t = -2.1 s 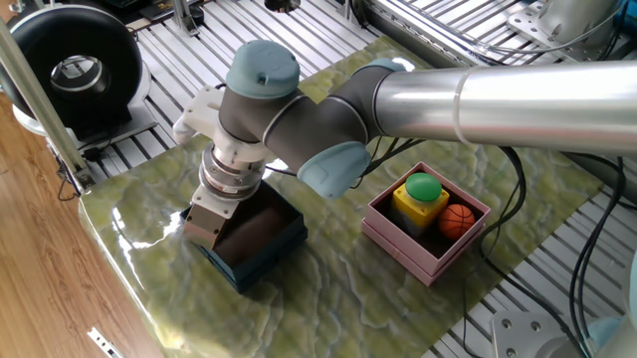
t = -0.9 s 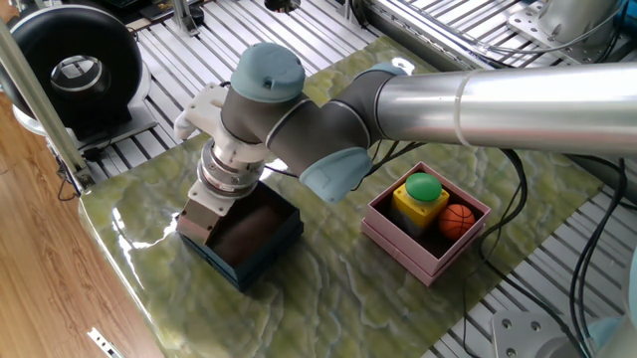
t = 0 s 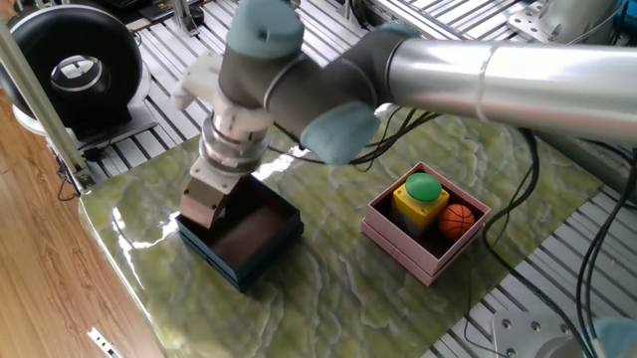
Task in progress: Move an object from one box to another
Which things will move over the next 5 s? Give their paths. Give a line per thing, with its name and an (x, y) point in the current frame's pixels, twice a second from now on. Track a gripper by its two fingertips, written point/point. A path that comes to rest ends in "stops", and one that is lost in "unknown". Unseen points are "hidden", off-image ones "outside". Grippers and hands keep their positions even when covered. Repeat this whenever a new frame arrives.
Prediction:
small black-and-white soccer ball: (219, 213) (238, 196) (263, 186) (298, 174) (342, 172) (382, 174) (423, 184) (431, 182) (416, 167) stops
gripper: (213, 206)/(215, 203) (234, 190)/(236, 187) (268, 175)/(270, 172) (303, 168)/(304, 165) (345, 166)/(347, 163) (384, 171)/(385, 168) (423, 184)/(424, 181) (440, 184)/(440, 181) (414, 164)/(415, 161) stops

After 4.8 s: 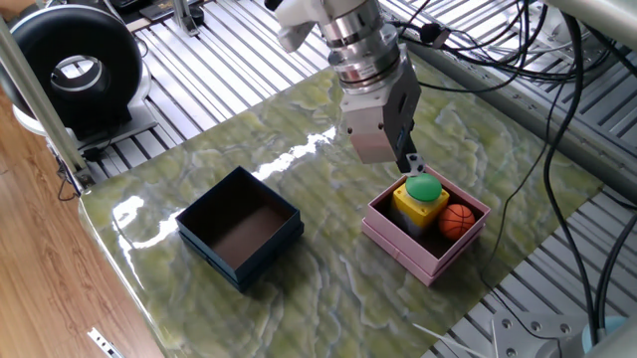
small black-and-white soccer ball: (414, 165) (413, 172) (413, 180) (412, 186) (410, 193) (409, 198) (410, 202) (410, 206) (411, 209) (413, 211) (404, 213)
gripper: (409, 162)/(410, 159) (409, 169)/(410, 165) (409, 175)/(410, 172) (409, 183)/(410, 180) (407, 191)/(408, 187) (404, 196)/(405, 193) (405, 201)/(406, 198) (407, 204)/(408, 200) (407, 206)/(408, 203) (408, 212)/(410, 201) (407, 217)/(411, 197)

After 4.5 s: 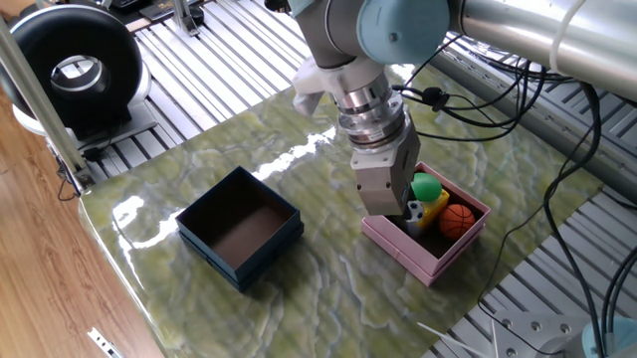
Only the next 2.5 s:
small black-and-white soccer ball: (413, 211) (404, 213) (396, 215) (387, 217) stops
gripper: (408, 213)/(411, 201) (407, 217)/(411, 197) (404, 214)/(408, 194) (367, 182)/(368, 179) (306, 139)/(308, 136) (267, 117)/(270, 115)

